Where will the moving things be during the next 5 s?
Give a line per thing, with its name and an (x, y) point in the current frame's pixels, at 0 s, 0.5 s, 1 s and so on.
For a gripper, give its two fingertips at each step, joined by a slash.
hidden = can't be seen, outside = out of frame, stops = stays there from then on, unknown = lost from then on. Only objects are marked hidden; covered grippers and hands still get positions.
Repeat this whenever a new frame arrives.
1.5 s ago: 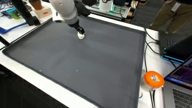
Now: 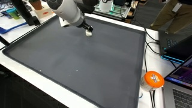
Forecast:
white putty lump: (89, 32) (90, 32) (91, 32) (90, 32) (83, 31) (79, 31) (83, 33) (87, 33) (87, 31) stops
gripper: (80, 24)/(90, 30) (79, 28)/(88, 33) (81, 28)/(89, 33) (84, 29)/(92, 32) (75, 28)/(84, 33) (69, 24)/(79, 30) (73, 27)/(83, 32) (80, 32)/(91, 35) (76, 30)/(86, 33) (74, 27)/(83, 29) (75, 23)/(86, 26)

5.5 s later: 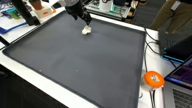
gripper: (76, 19)/(87, 24) (76, 19)/(87, 24) (74, 25)/(84, 30) (79, 29)/(88, 36) (81, 28)/(89, 35) (80, 30)/(88, 37) (79, 31)/(88, 38) (81, 28)/(89, 34) (82, 28)/(91, 34) (82, 25)/(90, 31) (82, 24)/(90, 30)

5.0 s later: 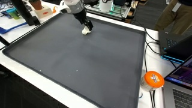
gripper: (82, 24)/(90, 30) (84, 20)/(92, 25) (85, 19)/(93, 25) (87, 20)/(94, 24) (86, 19)/(94, 23) (84, 19)/(93, 23) (81, 19)/(91, 23) (82, 23)/(92, 27) (78, 19)/(89, 22) (81, 18)/(93, 21) (83, 21)/(94, 22)

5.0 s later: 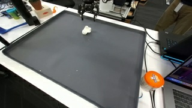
gripper: (83, 21)/(94, 22) (84, 23)/(95, 23) (82, 21)/(93, 21) (80, 21)/(91, 21) (77, 23)/(88, 23) (78, 24)/(88, 24) (78, 23)/(89, 21) (80, 24)/(91, 22) (82, 20)/(94, 18) (84, 22)/(95, 25) (86, 24)/(96, 28)

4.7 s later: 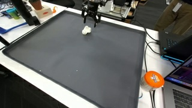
gripper: (85, 24)/(95, 27) (88, 26)/(98, 28) (94, 26)/(106, 28) (92, 22)/(104, 25) (84, 3)/(94, 12) outside/(87, 10) (80, 3)/(87, 14) (81, 12)/(87, 20) (81, 18)/(88, 25) (81, 22)/(88, 28) (82, 27)/(88, 33)

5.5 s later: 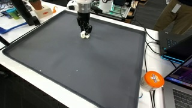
white putty lump: (85, 35) (84, 35) (83, 36) (83, 37) (83, 37) (84, 37) (83, 38) (80, 36) (79, 33) (85, 35) (86, 36)
gripper: (82, 32)/(86, 35) (83, 35)/(84, 36) (82, 35)/(82, 35) (80, 33)/(83, 36) (75, 27)/(82, 36) (80, 30)/(86, 38) (79, 32)/(84, 39) (76, 29)/(80, 37) (74, 24)/(79, 33) (80, 27)/(86, 35) (82, 30)/(89, 38)

